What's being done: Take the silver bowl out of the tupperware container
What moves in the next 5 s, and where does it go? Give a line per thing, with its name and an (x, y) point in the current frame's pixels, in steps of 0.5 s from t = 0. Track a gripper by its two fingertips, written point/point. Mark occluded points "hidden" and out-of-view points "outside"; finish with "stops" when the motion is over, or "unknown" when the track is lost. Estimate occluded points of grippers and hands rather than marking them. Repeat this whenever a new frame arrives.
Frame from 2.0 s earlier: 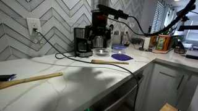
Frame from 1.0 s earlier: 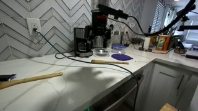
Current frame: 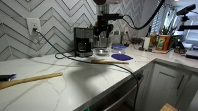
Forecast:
silver bowl: (101, 52) (101, 52) (101, 52) (101, 52) (101, 52) (101, 52) (101, 52) (102, 52) (102, 52) (103, 50) (104, 47)
gripper: (107, 38)/(98, 41) (109, 42)/(101, 45) (108, 45)/(101, 49) (107, 47)/(100, 51) (104, 50)/(98, 52) (102, 51)/(97, 53) (102, 53)/(97, 55) (101, 54)/(98, 55) (99, 52)/(99, 52) (99, 49)/(99, 49) (100, 45)/(100, 45)

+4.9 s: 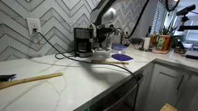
silver bowl: (104, 47) (104, 45) (104, 42) (94, 43) (83, 45) (73, 46) (63, 48) (57, 51) (54, 55) (52, 60) (53, 62)
gripper: (100, 46)/(100, 46) (99, 42)/(99, 42) (98, 41)/(98, 41) (87, 41)/(87, 41) (77, 41)/(77, 41) (77, 41)/(77, 41) (57, 44)/(57, 44) (45, 51)/(45, 51) (42, 58)/(41, 58) (41, 62)/(41, 62) (44, 64)/(44, 64)

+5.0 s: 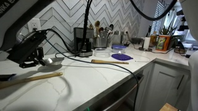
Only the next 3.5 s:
gripper: (44, 64)/(44, 64) (45, 66)/(45, 67) (45, 63)/(41, 68) (41, 49)/(27, 60) (48, 37)/(28, 42) (64, 26)/(45, 26) (77, 22)/(59, 21) (77, 22)/(59, 22)

